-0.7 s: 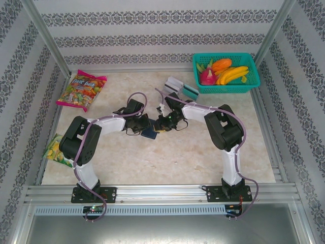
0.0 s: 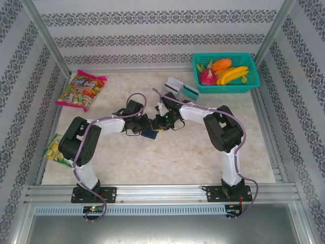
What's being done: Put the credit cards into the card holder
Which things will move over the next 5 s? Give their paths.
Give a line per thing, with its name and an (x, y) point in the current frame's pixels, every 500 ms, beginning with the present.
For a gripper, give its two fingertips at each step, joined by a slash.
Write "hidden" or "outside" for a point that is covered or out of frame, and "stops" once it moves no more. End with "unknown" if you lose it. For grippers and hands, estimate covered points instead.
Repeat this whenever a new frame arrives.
dark blue card holder: (150, 129) (150, 130) (150, 130) (150, 130) (150, 130) (149, 130) (146, 125) stops
robot's left gripper: (149, 126)/(149, 126) (149, 127)/(149, 126) (149, 127)/(149, 127) (149, 127)/(149, 127) (148, 127)/(149, 127) (147, 127)/(148, 127) (144, 122)/(144, 122) (138, 126)/(138, 126) (139, 124)/(139, 123) (138, 121)/(140, 120) (139, 124)/(141, 123)
robot's right gripper: (153, 129)/(155, 130) (153, 130)/(156, 130) (154, 131)/(156, 131) (154, 131)/(156, 131) (153, 131)/(156, 131) (152, 131)/(155, 132) (150, 126)/(152, 127) (149, 125)/(152, 125) (148, 121)/(151, 121) (151, 122)/(156, 123) (153, 123)/(158, 124)

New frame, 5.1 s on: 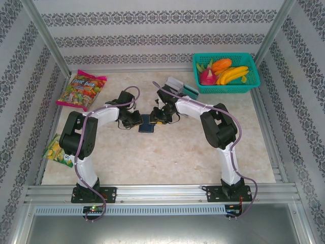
robot's left gripper: (139, 124)/(141, 123) (144, 126)/(146, 125) (145, 126)/(147, 126) (145, 126)/(147, 126) (145, 126)/(147, 126) (145, 126)/(147, 125) (143, 123)/(146, 122) (125, 111)/(132, 108) (88, 119)/(105, 110) (76, 128)/(93, 120) (83, 122)/(100, 116)
robot's right gripper: (152, 122)/(156, 123) (151, 121)/(154, 122) (150, 120)/(153, 121) (150, 121)/(152, 121) (150, 121)/(152, 121) (150, 119)/(154, 120) (148, 115)/(153, 116) (161, 113)/(167, 111) (198, 106)/(216, 105) (216, 109)/(234, 110) (210, 114)/(227, 114)

